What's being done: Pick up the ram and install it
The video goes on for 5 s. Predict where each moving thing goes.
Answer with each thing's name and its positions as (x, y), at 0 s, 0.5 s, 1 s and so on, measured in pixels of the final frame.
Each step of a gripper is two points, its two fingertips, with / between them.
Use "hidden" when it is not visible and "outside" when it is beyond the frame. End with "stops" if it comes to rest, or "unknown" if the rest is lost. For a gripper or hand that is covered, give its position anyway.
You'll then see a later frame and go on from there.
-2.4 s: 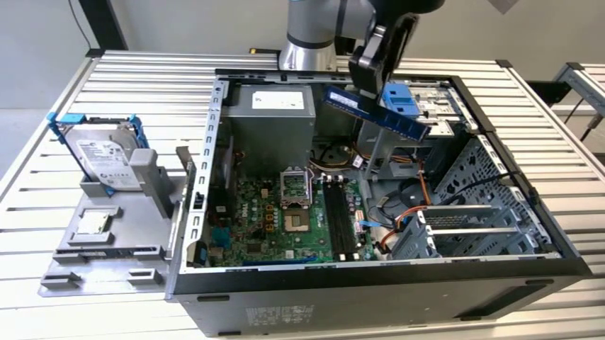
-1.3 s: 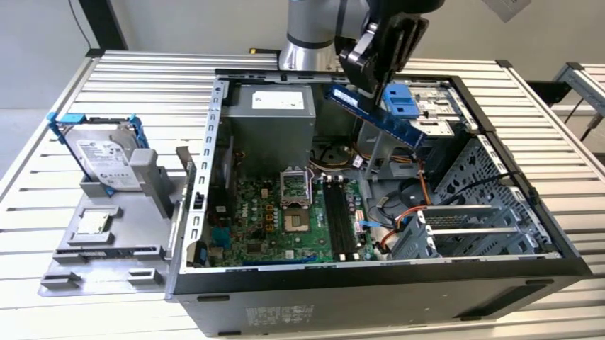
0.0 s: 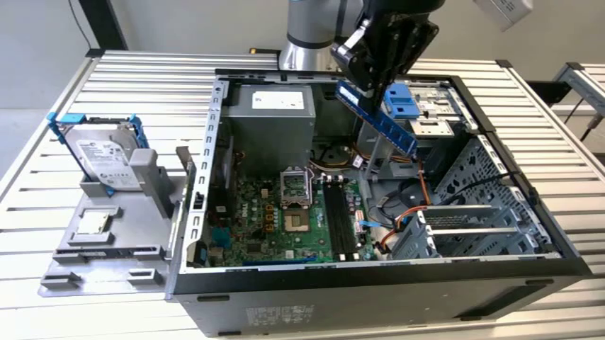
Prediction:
blue RAM stick: (375, 117) (375, 118) (374, 119) (372, 120) (371, 121) (371, 122) (371, 123) (371, 125) (376, 129) stops
black robot gripper: (366, 113)/(372, 110) (366, 113)/(372, 110) (366, 114)/(372, 111) (366, 114)/(372, 111) (366, 115)/(373, 113) (367, 116)/(373, 114) (367, 116)/(373, 114) (368, 118)/(374, 116) (372, 122)/(378, 120) stops

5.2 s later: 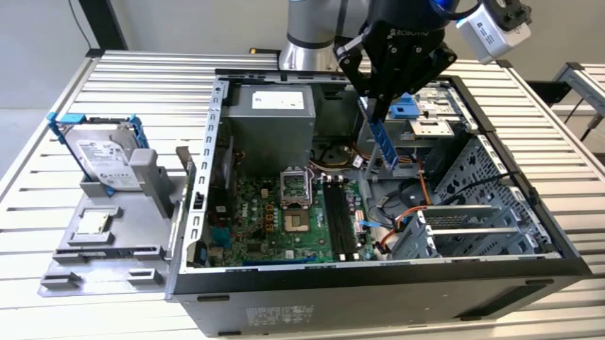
blue RAM stick: (377, 130) (376, 135) (374, 141) (372, 148) (370, 154) (369, 160) (367, 165) (366, 170) (365, 177) (364, 183) (363, 188)
black robot gripper: (373, 124)/(380, 122) (371, 128)/(378, 127) (369, 134)/(376, 132) (367, 140)/(373, 138) (366, 146)/(372, 144) (365, 151)/(371, 150) (364, 156)/(370, 155) (362, 161)/(369, 159) (361, 166)/(368, 165) (361, 172)/(367, 171) (360, 178)/(366, 177)

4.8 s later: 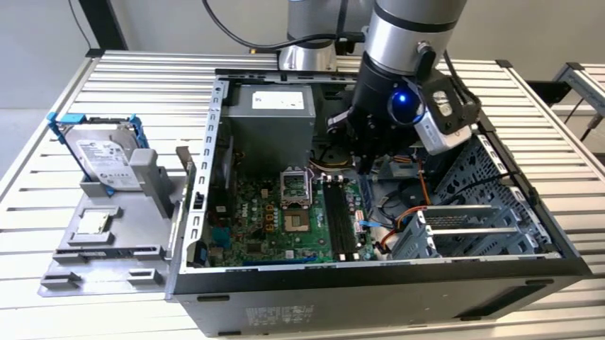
blue RAM stick: (364, 186) (362, 192) (360, 196) (358, 200) (356, 203) (355, 206) (354, 209) (353, 212) (352, 214) stops
black robot gripper: (360, 176)/(367, 175) (359, 181)/(365, 180) (357, 186)/(363, 185) (355, 189)/(361, 188) (353, 193)/(360, 192) (352, 196)/(359, 195) (351, 198)/(358, 198) (350, 201)/(357, 200) (349, 204)/(356, 203) stops

